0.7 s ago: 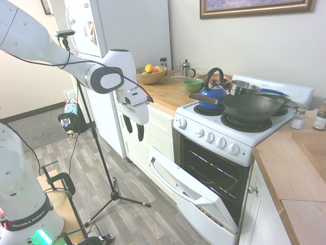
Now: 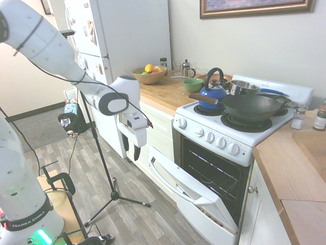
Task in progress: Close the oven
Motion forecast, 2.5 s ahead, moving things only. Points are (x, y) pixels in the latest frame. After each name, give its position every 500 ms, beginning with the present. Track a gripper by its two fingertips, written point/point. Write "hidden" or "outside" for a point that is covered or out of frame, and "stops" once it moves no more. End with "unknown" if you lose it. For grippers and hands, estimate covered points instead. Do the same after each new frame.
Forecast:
white oven door: (194, 190) (194, 190) (194, 190) (195, 189) (199, 186) (203, 184)
gripper: (137, 161)/(129, 152) (148, 169)/(140, 160) (162, 172)/(154, 163) (167, 176)/(159, 167) (173, 161)/(164, 154) (181, 148)/(172, 141)

